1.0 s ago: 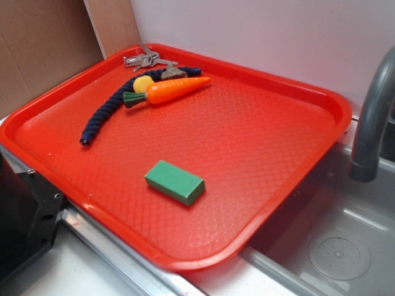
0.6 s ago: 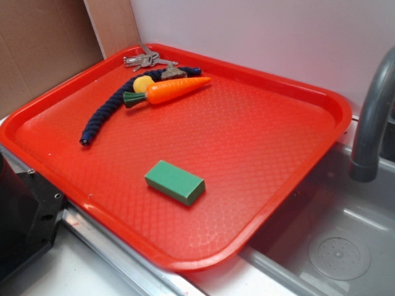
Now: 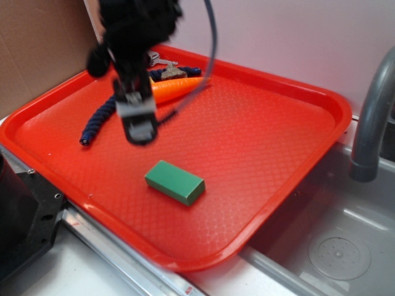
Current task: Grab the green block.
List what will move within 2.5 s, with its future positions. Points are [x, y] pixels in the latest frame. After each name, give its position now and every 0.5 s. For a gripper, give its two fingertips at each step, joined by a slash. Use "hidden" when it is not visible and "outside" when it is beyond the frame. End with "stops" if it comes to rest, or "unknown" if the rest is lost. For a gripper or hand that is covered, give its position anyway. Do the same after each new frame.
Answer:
green block: [175, 183] [176, 182] [182, 179] [157, 147] [112, 95] [67, 44]
robot's right gripper: [146, 93]/[150, 134] [179, 163]/[150, 210] [190, 168]/[162, 210] [210, 160]/[190, 198] [176, 146]/[167, 172] [62, 55]/[69, 69]

